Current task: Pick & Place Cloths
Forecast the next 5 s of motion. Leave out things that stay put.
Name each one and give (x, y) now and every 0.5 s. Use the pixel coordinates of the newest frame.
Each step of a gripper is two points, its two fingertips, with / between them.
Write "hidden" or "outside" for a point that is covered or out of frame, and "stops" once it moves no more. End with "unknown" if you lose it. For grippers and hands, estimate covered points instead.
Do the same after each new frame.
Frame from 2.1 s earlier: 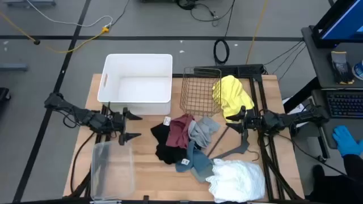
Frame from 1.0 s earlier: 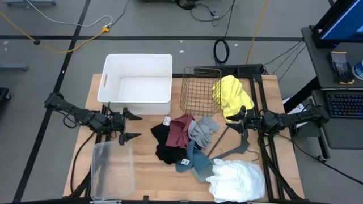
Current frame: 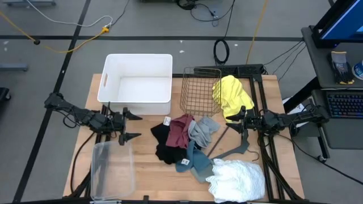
robot's left gripper: (143, 120)/(141, 135) (143, 120)/(141, 135) (143, 120)/(141, 135) (143, 119)/(141, 134) (137, 110)/(132, 124) (146, 119)/(139, 135) (162, 124)/(157, 142) (166, 125)/(164, 140) (174, 136)/(175, 151) (170, 131)/(174, 147) (171, 133)/(174, 148)
robot's right gripper: (226, 125)/(226, 119) (226, 125)/(226, 119) (227, 123)/(226, 118) (238, 105)/(238, 101) stops

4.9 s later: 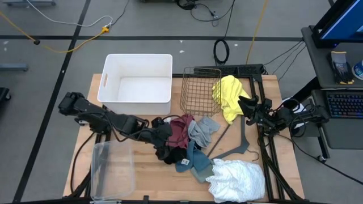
maroon cloth: (179, 131) (179, 131) (179, 131) (179, 131) (179, 131) (180, 131) (182, 128) (184, 121) (186, 114) (188, 114) (185, 101)
robot's left gripper: (171, 132)/(174, 148) (170, 129)/(176, 143) (172, 132)/(177, 147) (173, 131)/(174, 146) (173, 136)/(173, 146) (176, 142)/(176, 143) (183, 125)/(183, 125) (188, 109)/(188, 109) (188, 106)/(188, 106) (188, 96)/(188, 96) (188, 90)/(188, 90)
robot's right gripper: (236, 103)/(237, 99) (236, 103)/(237, 99) (236, 103)/(237, 99) (236, 103)/(237, 99) (236, 103)/(237, 99) (236, 103)/(237, 99) (238, 106)/(238, 102) (238, 112)/(237, 104) (213, 116)/(214, 104) (195, 122)/(196, 105) (187, 110)/(193, 94)

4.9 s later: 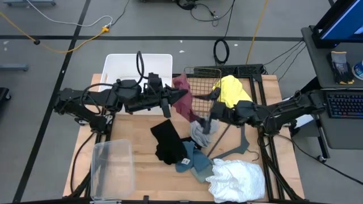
maroon cloth: (184, 100) (190, 105) (196, 103) (200, 94) (202, 83) (202, 82) (200, 94) (199, 100) stops
robot's left gripper: (188, 91)/(188, 91) (194, 95)/(194, 95) (193, 96)/(193, 96) (178, 109)/(178, 111) (167, 128)/(167, 130) stops
robot's right gripper: (188, 111)/(193, 95) (188, 99)/(196, 87) (196, 93)/(196, 92) (205, 80)/(205, 80) (203, 68)/(203, 68) (197, 68)/(197, 68) (195, 80)/(195, 80) (195, 88)/(195, 88) (196, 91)/(196, 91) (195, 93)/(196, 91) (197, 98)/(200, 91)

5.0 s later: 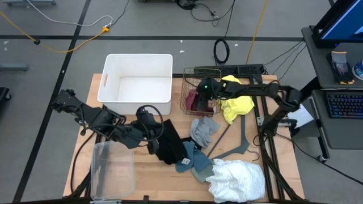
black cloth with white tag: (169, 143) (169, 143) (169, 143) (169, 143) (169, 143) (169, 143) (169, 143) (169, 143) (170, 141) (177, 136) (185, 127)
robot's left gripper: (166, 126)/(167, 128) (166, 127)/(167, 129) (168, 129)/(169, 131) (172, 152)/(172, 154) (167, 160)/(167, 162) (168, 151)/(169, 157) (166, 145)/(167, 154) (165, 144)/(166, 152) (165, 150)/(165, 150) (169, 144)/(169, 144) (180, 128)/(180, 128)
robot's right gripper: (197, 98)/(200, 91) (201, 97)/(203, 89) (210, 107)/(210, 104) (219, 110)/(219, 110) (220, 112)/(220, 112) (221, 115)/(221, 115) (223, 116)/(223, 116) (223, 116)/(223, 116) (223, 116)/(223, 116) (223, 115)/(223, 115) (224, 119)/(224, 119)

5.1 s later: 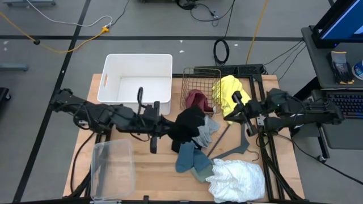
black cloth with white tag: (187, 124) (188, 121) (189, 117) (191, 120) (191, 124) (191, 124) (191, 124) (199, 108) (206, 92) (203, 82) (200, 79)
robot's left gripper: (181, 127)/(181, 127) (183, 123)/(183, 123) (184, 120)/(184, 120) (187, 124)/(187, 124) (190, 127)/(190, 127) (190, 127)/(190, 128) (186, 128)/(186, 132) (178, 125)/(180, 133) (164, 120)/(168, 127) stops
robot's right gripper: (225, 119)/(225, 118) (223, 120)/(221, 110) (211, 123)/(210, 105) (199, 123)/(198, 104) (194, 118)/(193, 110) (194, 114)/(194, 114) (198, 103)/(198, 103) (207, 90)/(207, 90) (211, 73)/(211, 73) (201, 65)/(201, 65) (198, 60)/(198, 60)

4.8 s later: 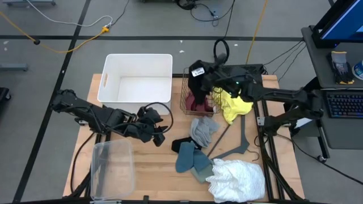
black cloth with white tag: (200, 80) (200, 79) (199, 85) (198, 91) stops
robot's right gripper: (198, 61)/(198, 61) (199, 60)/(199, 60) (198, 76)/(198, 75) (199, 86)/(199, 86) (201, 90)/(201, 89) (200, 91)/(201, 87) (201, 89)/(202, 82) (206, 98)/(206, 90) (216, 128)/(213, 120) (216, 135)/(211, 129) (212, 138)/(207, 132)

